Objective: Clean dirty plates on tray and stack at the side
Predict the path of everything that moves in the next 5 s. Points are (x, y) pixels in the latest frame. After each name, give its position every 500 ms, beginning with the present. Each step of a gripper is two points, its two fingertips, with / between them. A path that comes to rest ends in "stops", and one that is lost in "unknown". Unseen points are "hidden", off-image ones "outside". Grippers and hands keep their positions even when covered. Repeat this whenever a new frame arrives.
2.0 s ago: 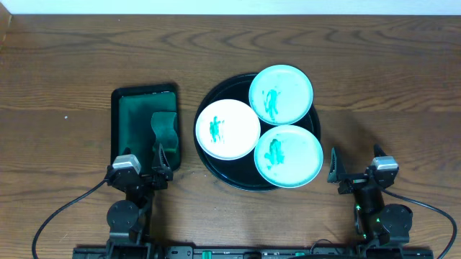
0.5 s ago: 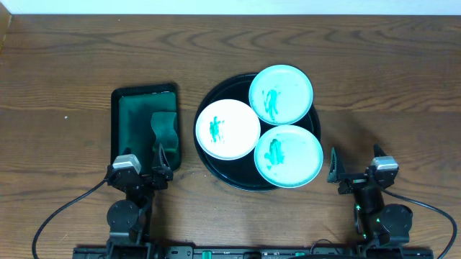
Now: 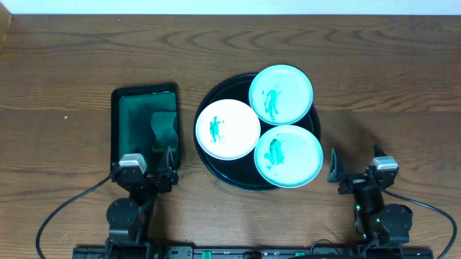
robot's left gripper: (140, 147)/(169, 147) (136, 119)/(168, 117) (133, 113)/(167, 110) (141, 117)/(173, 115) (141, 117)/(173, 114) (142, 114)/(173, 112) stops
robot's right gripper: (334, 148)/(373, 145) (334, 148)/(373, 145) (334, 148)/(373, 145) (334, 148)/(373, 145) (330, 149)/(368, 144) (310, 163)/(342, 150) (286, 116)/(317, 102) (272, 115)/(302, 102) (265, 97)/(297, 80) (232, 106)/(260, 97) (249, 116)/(274, 120)

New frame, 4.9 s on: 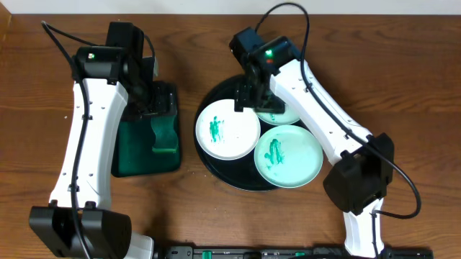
robot's right gripper: (243, 111)/(269, 113) (233, 113)/(262, 108) (242, 116)/(267, 114) (247, 130)/(266, 128) (253, 129)/(271, 126) (254, 124)/(274, 119) (267, 116)/(286, 115) (257, 134)/(275, 133) (245, 126)/(262, 123) (248, 129)/(265, 129) (255, 131)/(255, 131)

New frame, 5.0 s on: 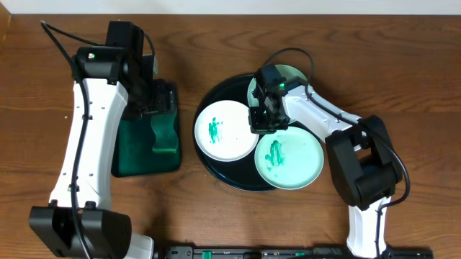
green sponge: (165, 132) (165, 132) (165, 132) (165, 132) (166, 132) (170, 132) (170, 132) (156, 124) (148, 118) (149, 121) (157, 131)
robot's left gripper: (143, 110)/(174, 107) (146, 105)/(172, 103) (143, 118)/(156, 115) (162, 125)/(175, 123) (160, 131)/(174, 129) (162, 136)/(178, 132) (170, 132)/(172, 132) (155, 123)/(157, 123) (148, 112)/(149, 112) (149, 112)/(150, 112) (154, 126)/(155, 126)

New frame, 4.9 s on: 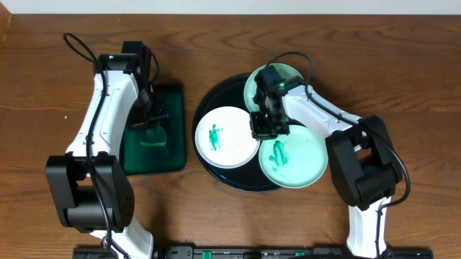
green sponge: (153, 132) (170, 126) (186, 121) (199, 125) (210, 135) (234, 142) (212, 144) (221, 145) (238, 147) (221, 143) (203, 138)
robot's left gripper: (153, 126)/(154, 125) (155, 126)/(156, 126) (175, 117)/(177, 117) (206, 124)/(207, 123) (213, 132)/(215, 132) (239, 139)/(240, 139) (208, 144)/(209, 144) (227, 142)/(228, 142) (242, 143)/(243, 143) (209, 139)/(211, 139) (201, 133)/(202, 133)

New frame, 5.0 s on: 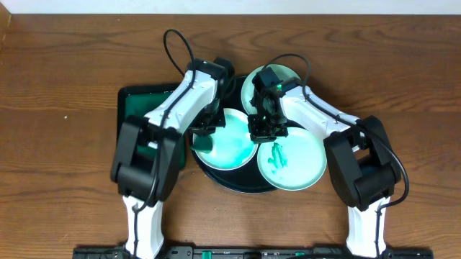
white plate: (225, 140) (225, 142) (226, 143) (225, 137) (236, 124) (241, 117) (246, 111) (251, 104) (244, 109) (244, 109) (248, 109)
green sponge: (203, 138) (169, 120) (143, 129) (143, 129) (145, 129) (147, 130) (149, 131) stops
robot's left gripper: (201, 133)/(202, 133) (169, 114)/(170, 114) (138, 125)/(140, 124) (139, 125)/(140, 125) (141, 123)/(143, 123) (142, 123)/(144, 123) (148, 127)/(149, 126) stops
robot's right gripper: (256, 142)/(256, 142) (257, 142)/(257, 142) (257, 139)/(257, 139) (254, 127)/(254, 127) (263, 109)/(263, 109) (277, 92)/(277, 92) (279, 82)/(279, 82) (257, 87)/(257, 87) (248, 93)/(248, 93) (253, 93)/(253, 93) (259, 94)/(259, 94)

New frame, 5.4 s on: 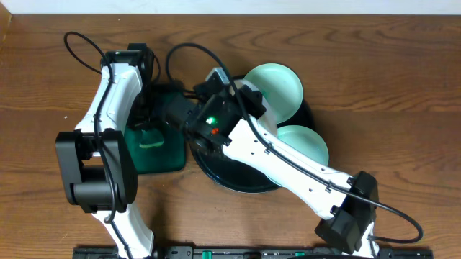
white plate: (251, 109) (254, 111) (258, 114) (277, 113) (277, 113) (275, 113) (274, 109) (272, 102) (309, 86) (376, 80) (402, 88)
robot's right gripper: (259, 94)/(259, 94) (261, 98)/(261, 98) (282, 84)/(282, 84) (341, 68)/(346, 70) (314, 109)/(331, 112) (298, 118)/(311, 121) (299, 120)/(299, 120) (300, 116)/(300, 116) (337, 89)/(337, 89) (423, 97)/(423, 97) (417, 115)/(417, 115)

